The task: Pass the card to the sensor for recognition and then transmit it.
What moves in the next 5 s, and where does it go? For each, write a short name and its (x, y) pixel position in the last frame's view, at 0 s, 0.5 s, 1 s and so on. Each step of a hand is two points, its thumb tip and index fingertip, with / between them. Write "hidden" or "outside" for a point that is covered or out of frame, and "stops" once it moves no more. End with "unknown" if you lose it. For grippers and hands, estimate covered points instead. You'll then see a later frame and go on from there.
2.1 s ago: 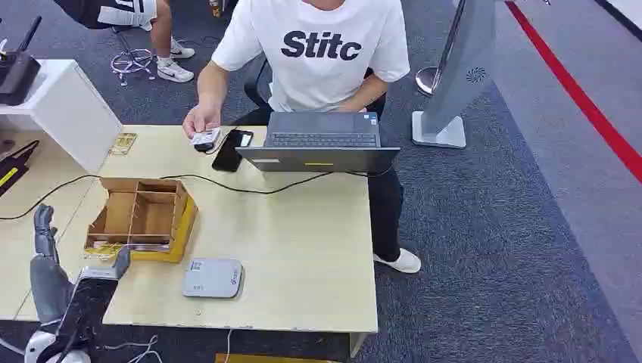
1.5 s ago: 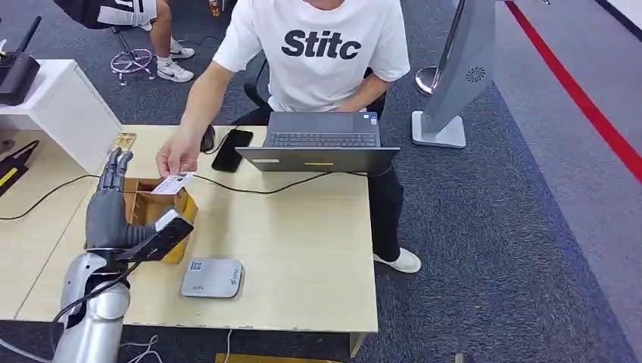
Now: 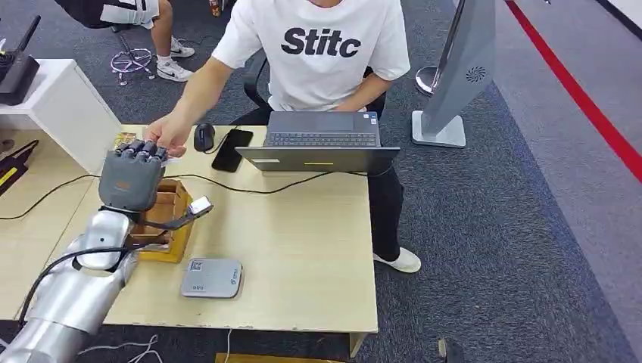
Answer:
white printed card: (159, 157) (159, 170) (169, 206) (179, 242) (187, 270) (187, 269) (183, 266) (168, 241) (137, 180) (144, 176) (154, 140)
left robot hand: (156, 160)/(162, 150) (159, 175)/(160, 163) (172, 208)/(172, 197) (186, 241)/(183, 231) (197, 266)/(192, 257) (197, 265)/(192, 256) (193, 262)/(188, 253) (178, 239)/(174, 228) (147, 183)/(143, 172) (150, 183)/(146, 169) (159, 193)/(146, 146)
human hand on the left: (160, 146)/(150, 146) (141, 129)/(131, 131) (137, 135)/(129, 138) (133, 140)/(126, 145) (130, 144)/(124, 150) (130, 144)/(124, 150) (157, 134)/(152, 142) (173, 140)/(160, 144) (162, 175)/(128, 165) (153, 170)/(140, 168) (154, 132)/(146, 132)

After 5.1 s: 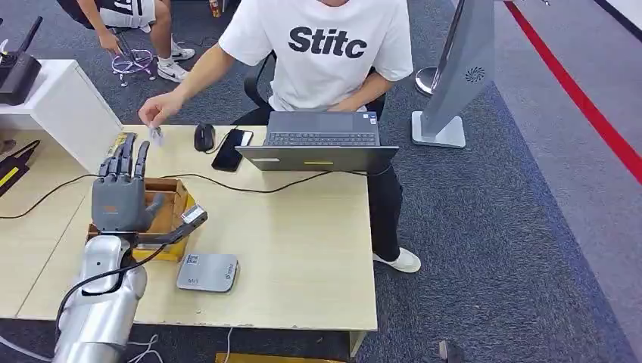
white printed card: (155, 133) (146, 141) (137, 149) (128, 157) stops
left robot hand: (160, 196)/(146, 141) (171, 216)/(162, 163) (181, 236)/(177, 185) (192, 257)/(193, 207) (169, 262)/(169, 210) (151, 263)/(149, 210) (143, 260)/(141, 207) (145, 257)/(143, 209) (149, 257)/(148, 214) (150, 255)/(151, 222) (149, 253)/(152, 233)
right robot hand: (427, 361)/(444, 341) (431, 361)/(448, 344) (434, 361)/(452, 348) (437, 361)/(455, 351) stops
human hand on the left: (154, 124)/(147, 124) (174, 124)/(166, 125) (193, 124)/(184, 125) (212, 124)/(202, 125) (212, 124)/(202, 125) (212, 124)/(202, 125) (212, 124)/(203, 125) (197, 139)/(187, 140) (159, 176)/(149, 177) (144, 191)/(133, 192) (144, 192)/(132, 193)

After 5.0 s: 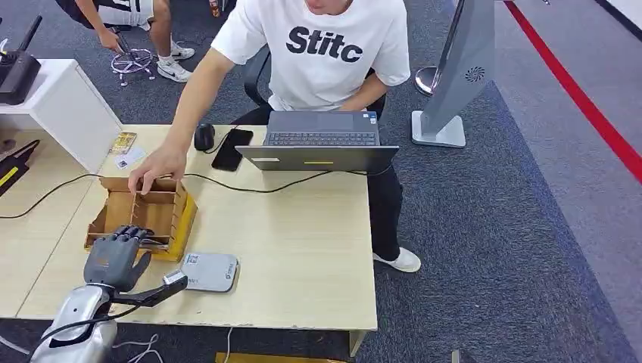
brownish glossy card: (146, 242) (146, 238) (145, 230) stops
left robot hand: (149, 253)/(152, 233) (150, 264)/(149, 212) (150, 260)/(148, 209) (146, 251)/(143, 198) (145, 249)/(143, 196) (141, 237)/(134, 182) (138, 230)/(129, 175) (139, 228)/(131, 175) (146, 227)/(141, 174) (153, 236)/(153, 181) (155, 249)/(158, 195)
human hand on the left: (144, 192)/(132, 193) (144, 192)/(133, 193) (144, 186)/(133, 183) (143, 185)/(133, 181) (143, 185)/(133, 181) (182, 176)/(160, 190) (197, 195)/(162, 210) (196, 203)/(159, 214) (176, 181)/(148, 189) (148, 176)/(126, 183) (136, 198)/(112, 211)

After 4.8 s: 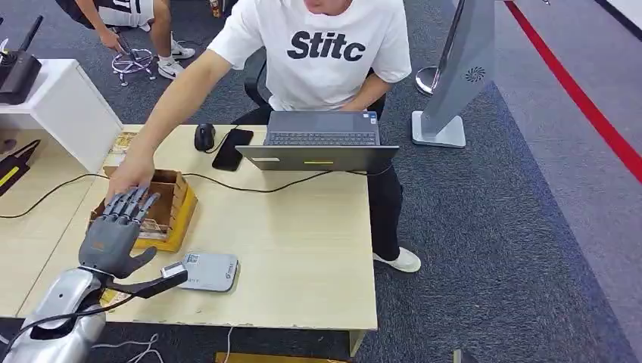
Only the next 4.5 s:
brownish glossy card: (146, 228) (146, 228) (146, 228) (147, 230) (147, 233) (147, 234) (146, 232) (143, 219) (131, 186) (123, 166)
left robot hand: (154, 249)/(157, 194) (155, 251)/(159, 197) (154, 254)/(159, 201) (149, 253)/(153, 200) (144, 250)/(148, 198) (144, 245)/(148, 214) (143, 236)/(144, 224) (146, 227)/(144, 215) (134, 185)/(131, 173) (126, 160)/(123, 148)
right robot hand: (439, 361)/(457, 350) (439, 361)/(457, 350) (439, 361)/(457, 350) (439, 361)/(457, 350) (438, 361)/(456, 348) (437, 361)/(455, 348) (437, 361)/(455, 347) (437, 361)/(455, 347) (434, 361)/(452, 343) (431, 361)/(449, 340)
human hand on the left: (140, 194)/(114, 206) (130, 204)/(107, 219) (129, 180)/(114, 194) (156, 171)/(135, 182) (161, 172)/(139, 181) (160, 172)/(138, 181) (162, 171)/(140, 180) (164, 169)/(141, 178) (143, 171)/(130, 172) (130, 172)/(122, 168)

